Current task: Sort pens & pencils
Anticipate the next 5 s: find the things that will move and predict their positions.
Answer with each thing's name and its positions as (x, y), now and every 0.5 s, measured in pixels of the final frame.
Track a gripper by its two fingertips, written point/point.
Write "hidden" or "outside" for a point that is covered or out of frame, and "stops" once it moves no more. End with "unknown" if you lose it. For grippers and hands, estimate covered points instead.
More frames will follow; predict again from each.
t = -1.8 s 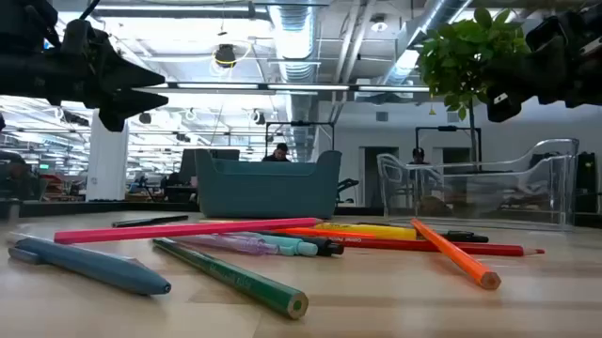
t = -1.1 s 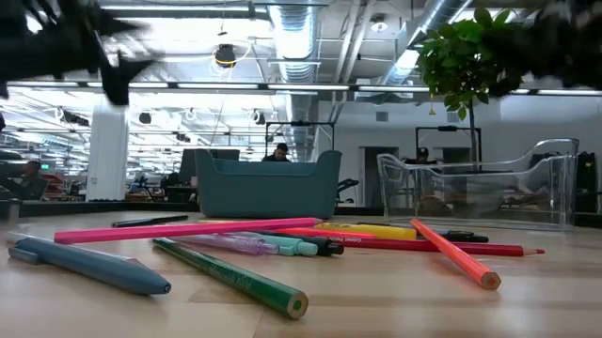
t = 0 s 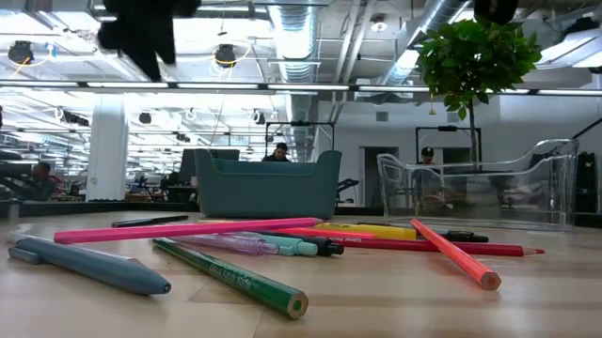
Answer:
black pencil: (150, 222) (150, 222) (150, 222) (158, 222) (218, 112) hidden (263, 105) (258, 149) hidden hidden hidden
robot's left gripper: (159, 90)/(174, 74) (126, 191)/(154, 192) (131, 221)/(159, 224) (149, 229)/(150, 229) (197, 164)/(198, 164) outside (274, 66)/(274, 66) (252, 154)/(252, 154) (246, 186)/(246, 186) (275, 94)/(277, 87) outside
robot's right gripper: outside/(465, 3) outside stops

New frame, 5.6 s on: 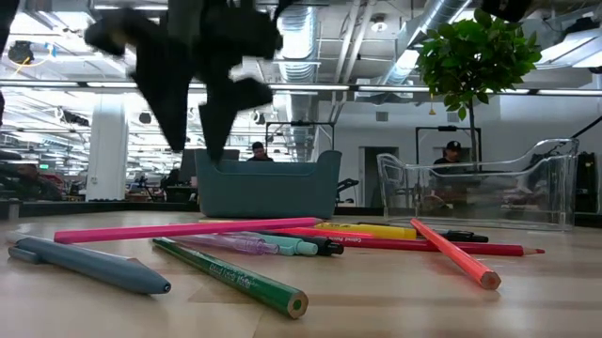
yellow pencil: (268, 224) (268, 224) (268, 224) (268, 224) (266, 193) hidden hidden hidden (273, 128) hidden hidden
black pen: (296, 241) (296, 241) (296, 241) (296, 241) (337, 234) (353, 231) stops
red pencil: (414, 245) (414, 245) (414, 245) (412, 245) (446, 249) (459, 251) stops
red-orange pencil: (315, 232) (315, 232) (315, 232) (315, 232) (350, 228) (364, 226) stops
yellow and black pen: (401, 234) (401, 234) (401, 234) (401, 234) (413, 232) (419, 232) stops
robot's left gripper: (214, 166)/(180, 159) (229, 204)/(198, 204) (227, 220)/(196, 221) (212, 238)/(203, 239) (215, 226)/(214, 226) (304, 56)/(303, 55) outside (284, 5)/(284, 5) (263, 140)/(263, 140) (252, 199)/(252, 199) (256, 156)/(258, 152)
robot's right gripper: outside/(494, 2) outside/(497, 4) outside/(496, 4) outside/(496, 4) outside/(496, 4) outside/(496, 4) outside outside stops

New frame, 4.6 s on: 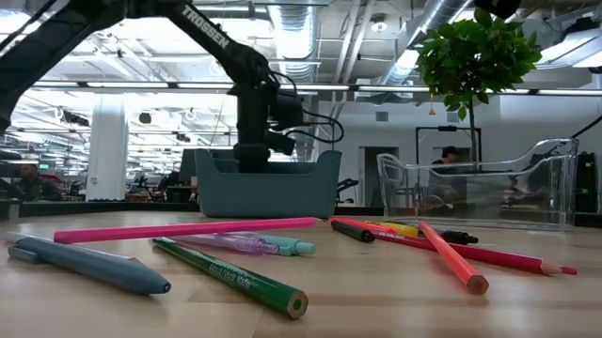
pink pencil: (187, 229) (187, 229) (187, 229) (187, 229) (187, 229) (187, 229) (192, 229) (200, 207) (202, 155) (256, 18) (262, 103)
robot's left gripper: (255, 198)/(255, 198) (264, 126)/(266, 117) (251, 15)/outside (170, 83)/(177, 59) (138, 180)/(145, 163) (133, 222)/(133, 217) (128, 244)/(124, 243) (119, 258)/(118, 258) (152, 160)/(152, 158) (249, 38)/(249, 37) (245, 121)/(246, 121)

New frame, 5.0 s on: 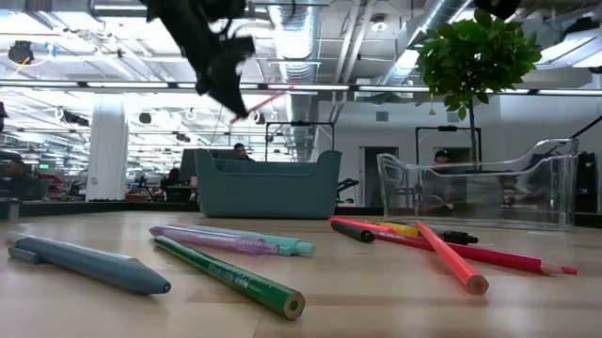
pink pencil: (262, 103) (254, 163) (262, 177) hidden hidden hidden hidden hidden hidden hidden hidden
blue pencil: hidden hidden hidden hidden hidden hidden hidden hidden (27, 281) (107, 211) (187, 142)
green pencil: (229, 275) (229, 275) (229, 275) (229, 275) (229, 275) (229, 275) (229, 275) (229, 275) (230, 274) (235, 269) (241, 263)
blue-gray pen: (91, 266) (91, 266) (91, 266) (91, 266) (91, 266) (91, 266) (91, 266) (91, 266) (93, 265) (101, 263) (110, 260)
robot's left gripper: (245, 121)/(246, 121) (230, 180)/(231, 180) (233, 185)/(234, 187) (255, 118)/(258, 111) (188, 4)/outside outside outside outside outside outside (171, 47)/(170, 47)

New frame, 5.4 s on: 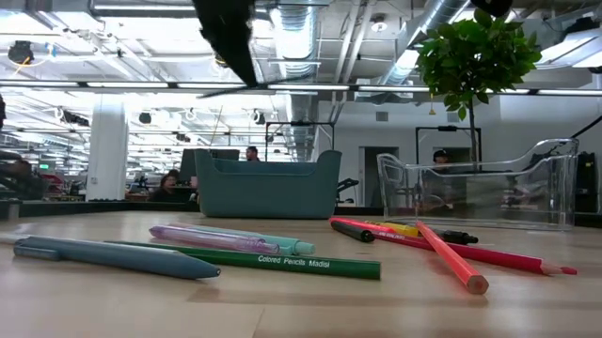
white pencil: (87, 247) (87, 247) (87, 247) (87, 247) (87, 247) (87, 247) (87, 247) (87, 247) (87, 247) (87, 247) (114, 244)
green pencil: (245, 259) (245, 259) (245, 259) (245, 259) (245, 259) (245, 259) (245, 259) (245, 259) (245, 259) (245, 259) (277, 243)
translucent purple pen: (214, 240) (214, 240) (214, 240) (214, 240) (214, 240) (214, 240) (214, 240) (214, 240) (214, 240) (214, 240) (227, 235)
mint green pen: (245, 239) (245, 239) (245, 239) (245, 239) (245, 239) (245, 239) (245, 239) (245, 239) (245, 239) (245, 239) (260, 234)
robot's left gripper: (257, 89)/(257, 89) (263, 145)/(263, 145) (257, 199)/(257, 200) (260, 184)/(260, 186) (274, 43)/(272, 32) outside outside (75, 109)/(30, 92) (47, 229)/outside (36, 244)/outside outside

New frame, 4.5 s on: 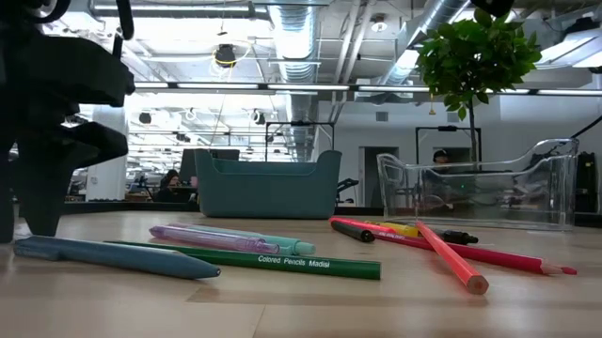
white pencil: (87, 247) (114, 244) (131, 201) (191, 129) (267, 72) (280, 117) hidden hidden hidden hidden hidden
green pencil: (245, 259) (277, 243) (285, 240) stops
translucent purple pen: (214, 240) (227, 235) (231, 233) stops
mint green pen: (245, 239) (260, 234) (264, 232) stops
robot's left gripper: (36, 244)/outside outside (16, 229)/(14, 229) (119, 75)/(119, 74) (239, 82)/(239, 82) (255, 129)/(255, 129) (250, 186)/(250, 186) (245, 197)/(245, 197) (253, 143)/(253, 139) (264, 15)/outside outside

